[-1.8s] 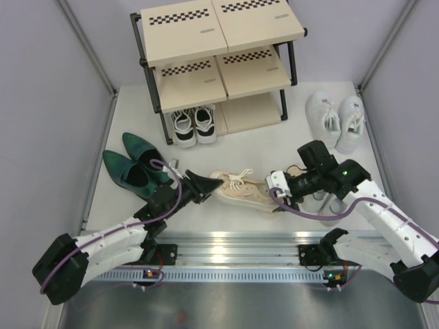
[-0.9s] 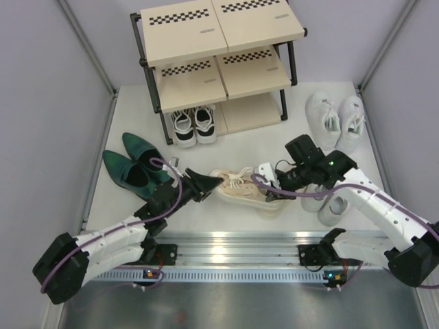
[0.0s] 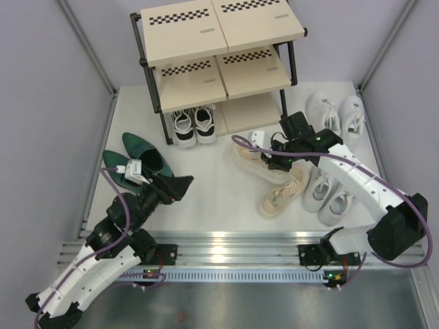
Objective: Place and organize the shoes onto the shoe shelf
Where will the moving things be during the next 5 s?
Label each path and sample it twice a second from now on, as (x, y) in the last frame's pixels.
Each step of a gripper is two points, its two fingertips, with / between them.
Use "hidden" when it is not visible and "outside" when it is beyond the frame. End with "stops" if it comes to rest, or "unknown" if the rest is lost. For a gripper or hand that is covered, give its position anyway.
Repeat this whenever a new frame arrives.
beige lace-up sneaker: (261, 162) (257, 135) (248, 117) (244, 112) stops
left gripper: (193, 177)/(189, 184) (190, 182)/(186, 188) (188, 182)/(184, 188) (187, 181)/(183, 187) (187, 181)/(183, 187) (187, 181)/(183, 187) (187, 181)/(184, 187) (192, 183)/(189, 189) (200, 188)/(196, 193) (205, 192)/(201, 196) (210, 192)/(207, 196)
right gripper: (268, 168)/(270, 162) (258, 143)/(263, 139) (248, 129)/(253, 125) (236, 125)/(242, 120) (230, 123)/(236, 118) (226, 123)/(235, 116) (225, 123)/(238, 122) (251, 144)/(267, 153) (286, 184)/(301, 188) (285, 195)/(296, 193) (287, 187)/(291, 185)

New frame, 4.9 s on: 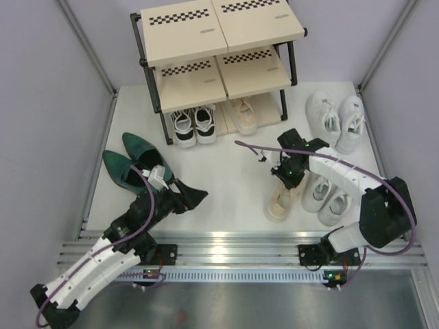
beige lace-up sneaker: (287, 191) (276, 189) (265, 186) (264, 188) (270, 189) (270, 191) (264, 193) (263, 194) (265, 197) (265, 200) (265, 203)
left gripper: (208, 193)/(204, 197) (226, 188)/(223, 192) (243, 184)/(242, 187) (255, 190)/(254, 193) (253, 193)/(252, 196) (246, 190)/(248, 196) (233, 179)/(242, 193) (239, 181)/(244, 191) (253, 183)/(252, 186) (260, 179)/(259, 182) (266, 181)/(264, 184)
right gripper: (287, 188)/(292, 186) (280, 180)/(284, 181) (273, 173)/(277, 176) (272, 174)/(275, 177) (272, 177)/(276, 180) (272, 178)/(276, 181) (273, 178)/(277, 181) (273, 181)/(277, 184) (271, 186)/(274, 188) (269, 188)/(271, 189) (268, 188)/(271, 190)

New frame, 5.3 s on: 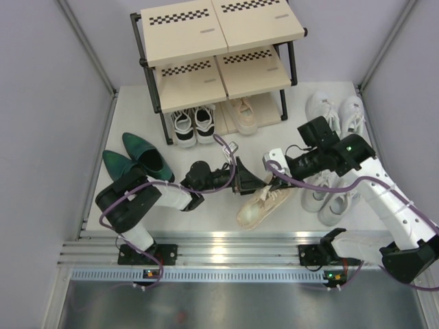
beige lace-up sneaker: (266, 203) (267, 196) (260, 193) (252, 180) (249, 170) (249, 167) (266, 158) (284, 147) (286, 131) (279, 120) (272, 112)
left gripper: (267, 184)/(265, 186) (268, 180)/(267, 183) (262, 178)/(261, 182) (250, 168)/(248, 171) (245, 159)/(243, 163) (244, 155)/(242, 160) (221, 163)/(218, 168) (197, 172)/(193, 178) (195, 185)/(192, 191) stops
right gripper: (268, 188)/(271, 190) (270, 186)/(273, 188) (274, 185)/(287, 191) (272, 180)/(292, 188) (269, 177)/(287, 184) (269, 171)/(277, 174) (286, 159)/(292, 164) (304, 148)/(309, 153) (304, 134)/(308, 140) (294, 125)/(298, 131) (283, 118)/(287, 123)

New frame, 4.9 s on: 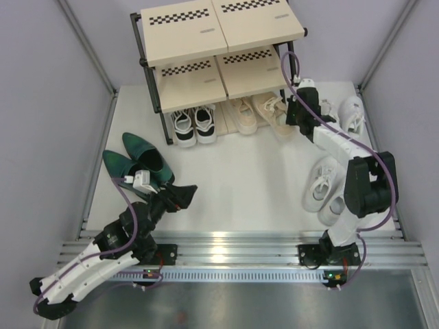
beige lace-up sneaker: (273, 113) (268, 110) (265, 108) (264, 108) (263, 108) (262, 110) (262, 110) (262, 110) (261, 108) (260, 107) (256, 102)
right gripper: (286, 119)/(289, 124) (276, 116)/(280, 121) (272, 112)/(276, 116) (269, 111)/(273, 116) (267, 110)/(271, 115) (264, 114)/(267, 122) (264, 119)/(268, 131) (264, 123)/(269, 134) (264, 123)/(270, 131) (263, 121)/(270, 129) (261, 114)/(268, 121)

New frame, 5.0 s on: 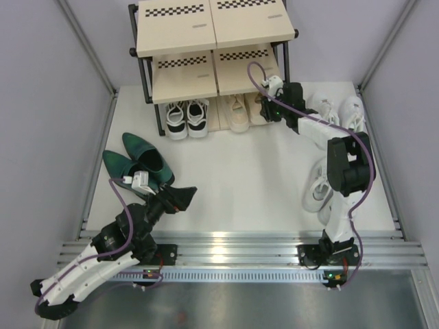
right gripper: (261, 114)/(268, 121) (260, 116)/(266, 123) (260, 117)/(268, 126) (260, 115)/(269, 126) (254, 109)/(266, 121) (250, 112)/(262, 126) stops

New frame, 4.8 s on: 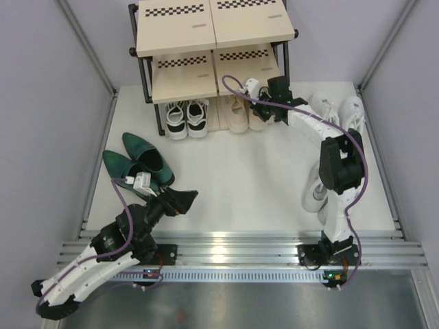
left gripper: (198, 191)/(195, 197) (198, 191)/(195, 197) (199, 192)/(195, 197) (199, 193)/(195, 198) (199, 192)/(195, 198) (199, 192)/(195, 197) (199, 192)/(195, 197) (199, 192)/(195, 198) (199, 193)/(195, 198) (197, 191)/(195, 197) (182, 161)/(204, 175)
right gripper: (252, 111)/(264, 121) (249, 116)/(261, 128) (252, 119)/(263, 133) (257, 109)/(261, 129) (255, 109)/(258, 127) (253, 110)/(255, 125) (255, 113)/(259, 126) (256, 114)/(260, 127) (253, 111)/(258, 127) (257, 115)/(266, 132) (289, 160)/(305, 173)

